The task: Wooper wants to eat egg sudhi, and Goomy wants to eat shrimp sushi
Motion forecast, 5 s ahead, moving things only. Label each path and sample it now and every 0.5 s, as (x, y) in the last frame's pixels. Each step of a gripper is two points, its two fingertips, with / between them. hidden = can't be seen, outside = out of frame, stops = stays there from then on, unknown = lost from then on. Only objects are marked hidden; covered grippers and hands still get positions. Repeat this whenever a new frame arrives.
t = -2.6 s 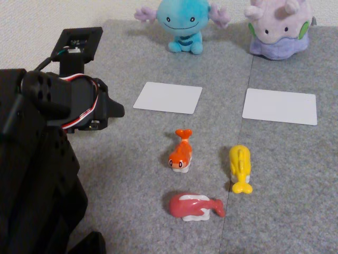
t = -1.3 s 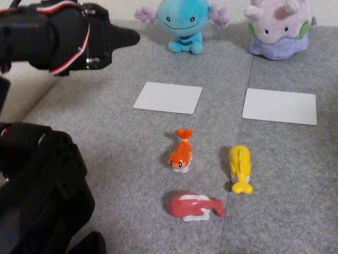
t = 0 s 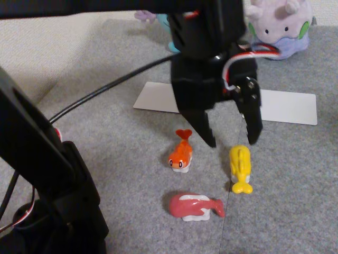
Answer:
yellow fish sushi toy: (241, 168) (241, 168) (239, 167) (233, 165) (203, 95) (146, 52) (153, 77) (159, 89) (164, 94) stops
gripper: (216, 147)/(233, 145) (223, 175)/(240, 173) (223, 175)/(230, 174) (224, 171)/(226, 171) (195, 93)/(196, 93) (143, 58)/(144, 57) (152, 78)/(153, 78) (157, 91)/(158, 91) (163, 98)/(164, 98) (162, 101)/(179, 101) (111, 48)/(131, 46)

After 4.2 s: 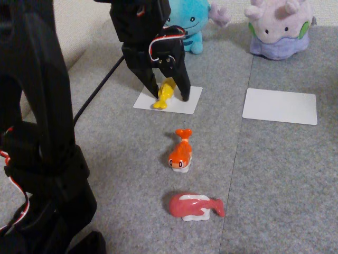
orange fish sushi toy: (181, 152) (181, 152) (181, 152) (181, 152) (181, 152) (181, 153) (180, 153) (179, 145) (178, 135) (177, 125) (212, 97)
gripper: (163, 99)/(176, 99) (145, 83)/(162, 82) (99, 39)/(120, 35) (103, 45)/(133, 38) (137, 124)/(165, 120) (155, 154)/(183, 150) (157, 177)/(182, 175) (162, 172)/(172, 171) (165, 168)/(166, 168) (174, 140)/(175, 139) (206, 32)/(207, 32)

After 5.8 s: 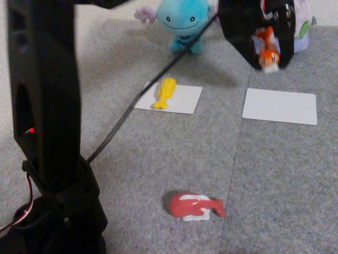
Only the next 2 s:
orange fish sushi toy: (268, 51) (273, 90) (278, 98) (279, 98) (259, 97)
gripper: (266, 85)/(267, 85) (271, 107)/(272, 107) (274, 111)/(275, 111) (274, 112)/(284, 111) (237, 71)/(249, 70)

